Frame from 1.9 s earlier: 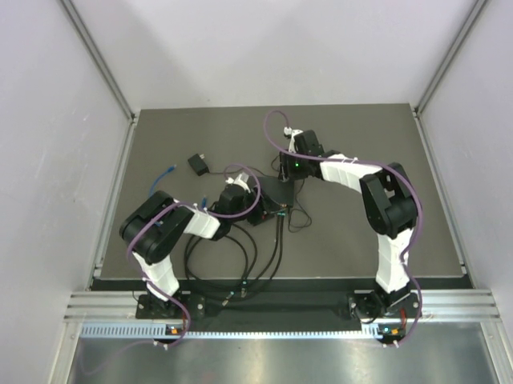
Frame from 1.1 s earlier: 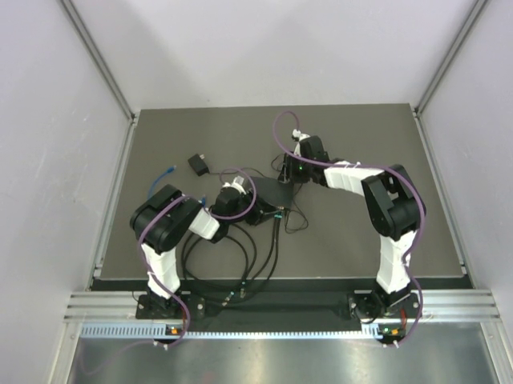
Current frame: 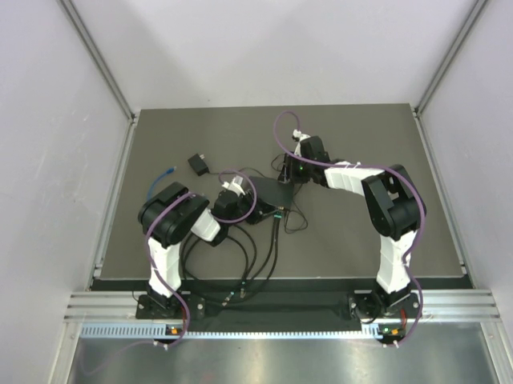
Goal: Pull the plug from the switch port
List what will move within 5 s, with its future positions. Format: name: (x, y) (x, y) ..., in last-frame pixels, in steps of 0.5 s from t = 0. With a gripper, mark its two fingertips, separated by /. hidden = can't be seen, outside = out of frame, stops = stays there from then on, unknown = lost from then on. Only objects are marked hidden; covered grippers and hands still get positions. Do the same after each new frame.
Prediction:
black ethernet cable: (229, 259) (229, 259) (229, 259) (228, 258) (228, 258) (228, 258) (230, 256) (226, 258) (222, 258) (215, 250) (205, 233)
robot's left gripper: (275, 210)/(277, 208) (276, 209)/(277, 208) (277, 209)/(278, 207) (276, 208)/(278, 207) (276, 208)/(277, 207) (275, 207)/(276, 206) (277, 203)/(278, 202) (273, 216)/(274, 214) (264, 213)/(266, 211) (233, 185)/(235, 184) (183, 144)/(185, 143)
robot's right gripper: (279, 180)/(287, 180) (279, 180)/(287, 179) (282, 181)/(294, 180) (287, 210)/(294, 210) (280, 211)/(286, 213) (280, 208)/(283, 210) (282, 203)/(284, 205) (282, 202)/(285, 203) (273, 198)/(289, 201) (281, 208)/(301, 208) (287, 206)/(306, 207)

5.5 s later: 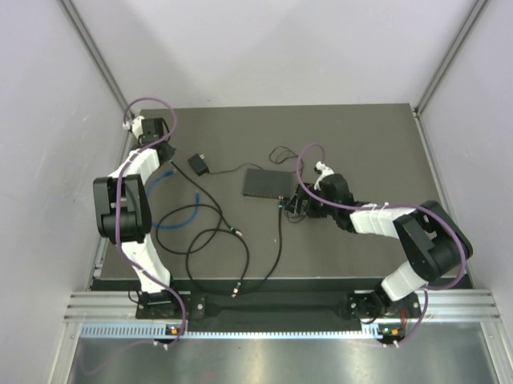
robot's left gripper: (164, 156)/(166, 155) (165, 159)/(174, 151) (167, 156)/(178, 146) (251, 191)/(261, 187) (268, 206)/(275, 202) (271, 210)/(277, 207) (272, 209)/(278, 204) (276, 204)/(281, 199) (275, 200)/(280, 195) (276, 197)/(279, 193) (278, 196)/(280, 194)
robot's right gripper: (286, 207)/(304, 208) (286, 207)/(304, 208) (286, 207)/(303, 208) (285, 198)/(299, 199) (285, 190)/(293, 191) (284, 186)/(294, 187) (285, 183)/(293, 184) (284, 182)/(290, 184) stops

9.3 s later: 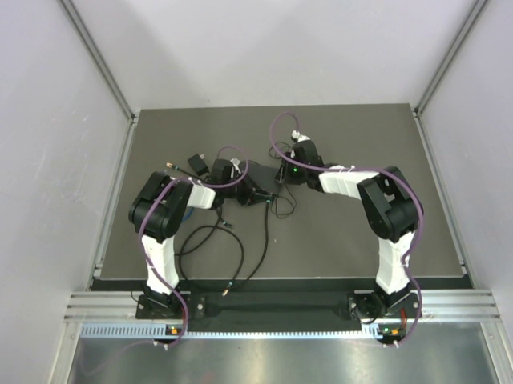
black ethernet cable: (225, 250) (226, 250) (226, 250) (227, 250) (227, 250) (228, 257) (218, 256) (207, 236) (202, 226) stops
robot's left gripper: (269, 198)/(270, 197) (268, 199)/(270, 197) (269, 199)/(270, 197) (271, 199)/(273, 197) (272, 199)/(274, 197) (275, 212)/(276, 211) (252, 203)/(254, 202) (200, 164)/(202, 162) (165, 156)/(167, 154) (171, 167)/(173, 165) (168, 167)/(176, 155)
robot's right gripper: (277, 178)/(283, 178) (275, 182)/(286, 182) (277, 198)/(286, 197) (277, 194)/(284, 194) (279, 193)/(285, 192) (280, 190)/(286, 190) (278, 191)/(287, 191) (276, 194)/(287, 193) stops

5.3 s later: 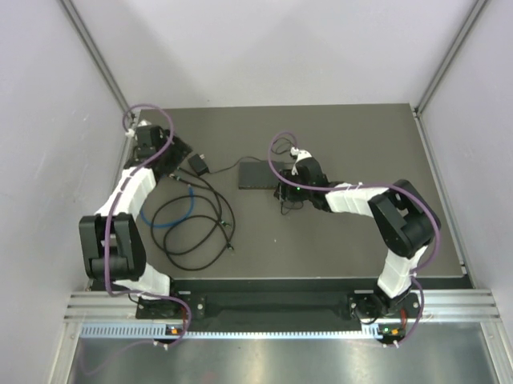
robot's left gripper: (179, 164)/(192, 149) (239, 179)/(251, 174) (258, 169)/(269, 165) (268, 172)/(276, 169) (269, 176)/(278, 173) (265, 175)/(275, 172) (254, 176)/(269, 179) (254, 175)/(269, 184) (256, 180)/(270, 189) (256, 178)/(271, 185) (257, 178)/(271, 184)
robot's right gripper: (276, 193)/(289, 192) (282, 184)/(295, 183) (283, 181)/(292, 181) (279, 187)/(287, 187) (281, 192)/(287, 193) (280, 190)/(284, 191) (281, 187)/(282, 187) stops

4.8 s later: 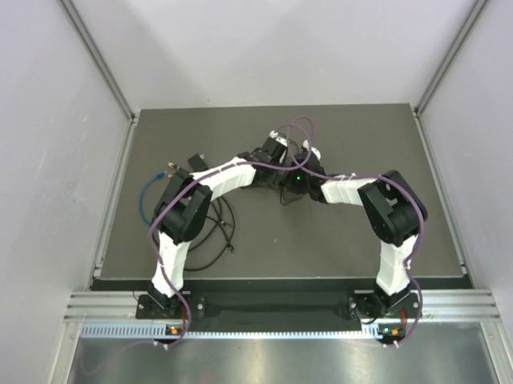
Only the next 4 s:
black power adapter with thin cord: (256, 168) (256, 168) (257, 169) (260, 169) (265, 169) (268, 165) (270, 158) (271, 153) (270, 153)
robot's left gripper: (256, 178)/(271, 184) (257, 178)/(272, 184) (262, 179)/(277, 184) (266, 172)/(280, 176) (263, 173)/(279, 177) (247, 186)/(264, 188) stops
robot's right gripper: (282, 185)/(283, 186) (282, 187)/(283, 187) (287, 189)/(288, 189) (284, 198)/(285, 198) (311, 195)/(312, 195) (345, 160)/(346, 160) (369, 89)/(370, 89) (352, 124)/(356, 124) (345, 122)/(366, 126)

